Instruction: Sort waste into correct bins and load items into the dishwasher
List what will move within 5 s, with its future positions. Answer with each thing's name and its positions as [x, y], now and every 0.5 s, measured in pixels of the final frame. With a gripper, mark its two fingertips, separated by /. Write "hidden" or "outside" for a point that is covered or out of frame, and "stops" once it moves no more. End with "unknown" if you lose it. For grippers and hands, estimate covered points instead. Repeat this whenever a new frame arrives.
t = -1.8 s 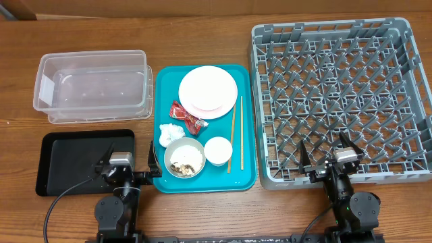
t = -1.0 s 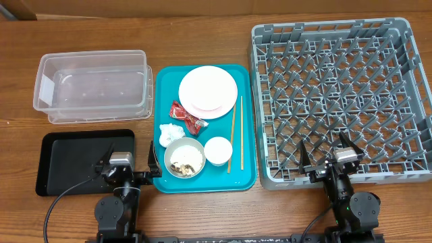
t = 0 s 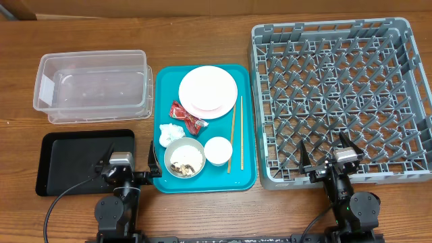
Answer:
robot's left gripper: [115, 143]/[151, 142] [115, 143]/[151, 142] [115, 143]/[151, 142] [115, 143]/[151, 142] [115, 143]/[151, 142] [115, 143]/[151, 142] [115, 143]/[151, 142] [121, 134]/[158, 139] [139, 135]/[176, 159] [150, 103]/[181, 110] [151, 123]/[162, 121]

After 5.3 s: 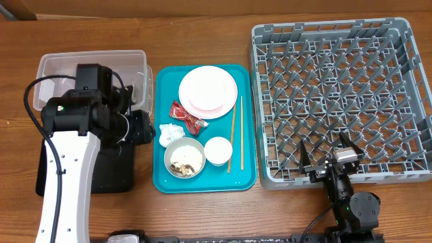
grey bowl: [184, 157] [184, 157] [184, 157] [184, 157] [181, 152] [178, 148] stops
rice with brown food scraps: [186, 161] [186, 161] [186, 161] [186, 161] [182, 155] [179, 151] stops
robot's left gripper: [137, 138]/[154, 134] [142, 153]/[164, 146] [143, 139]/[173, 131] [144, 143]/[173, 136] [150, 143]/[178, 137] [155, 146]/[182, 140] [154, 140]/[179, 134] [186, 143]/[191, 143] [188, 136]/[196, 135] [196, 140]/[205, 139] [197, 141]/[209, 140]

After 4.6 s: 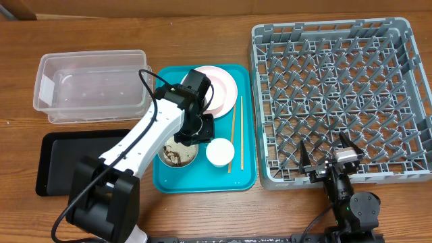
grey bowl: [178, 148] [178, 148] [178, 148] [176, 149] [178, 147] [179, 145] [174, 142] [146, 135] [117, 133] [103, 135] [89, 136]
rice with brown food scraps: [179, 151] [179, 151] [178, 151] [177, 152] [178, 150] [180, 148] [175, 145] [147, 138] [118, 139] [105, 150] [93, 162]
robot's left gripper: [200, 141]/[208, 140] [192, 139]/[205, 138] [190, 146]/[199, 145] [192, 147]/[197, 147] [193, 150]/[194, 150] [198, 150]/[198, 150] [194, 140]/[194, 140] [162, 125]/[162, 125] [128, 124]/[128, 123] [99, 133]/[99, 133] [74, 133]/[74, 133]

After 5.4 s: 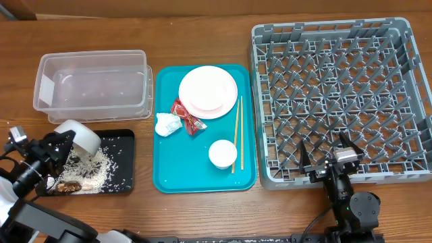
grey bowl: [78, 138] [80, 136] [81, 134] [89, 134] [120, 141] [166, 155] [174, 158] [180, 159] stops
robot's left gripper: [74, 132]/[74, 132] [75, 130]/[75, 130] [75, 130]/[75, 129] [73, 129]/[73, 129] [122, 123]/[122, 123] [185, 151]/[185, 151] [191, 156]/[193, 155] [192, 138]/[205, 137] [172, 131]/[184, 130] [157, 129]/[175, 126] [157, 125]/[176, 123]

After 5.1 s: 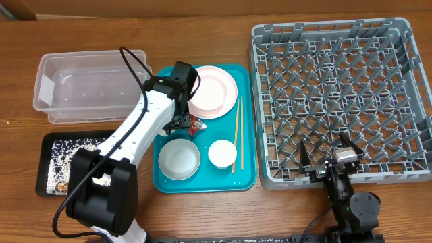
crumpled white napkin: [168, 124] [168, 124] [168, 124] hidden hidden hidden hidden hidden hidden hidden [84, 101]
robot's left gripper: [157, 124]/[176, 123] [157, 123]/[178, 122] [154, 126]/[177, 126] [154, 126]/[176, 126] [156, 127]/[176, 127] [156, 132]/[175, 132] [166, 132]/[166, 132] [164, 128]/[164, 128] [158, 93]/[158, 93] [98, 84]/[98, 84] [67, 100]/[91, 82]

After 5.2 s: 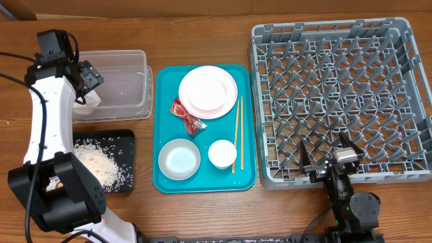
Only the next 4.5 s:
red wrapper: [188, 117] [188, 117] [188, 117] [188, 117] [188, 117] [188, 117] [186, 114] [146, 66] [113, 84] [124, 96]
robot's left gripper: [69, 98]/[93, 81] [137, 88]/[159, 80] [176, 113]/[190, 109] [183, 125]/[196, 120] [186, 127]/[195, 123] [190, 124]/[190, 124] [191, 120]/[191, 120] [152, 73]/[152, 73] [112, 82]/[117, 77] [116, 94]/[136, 80]

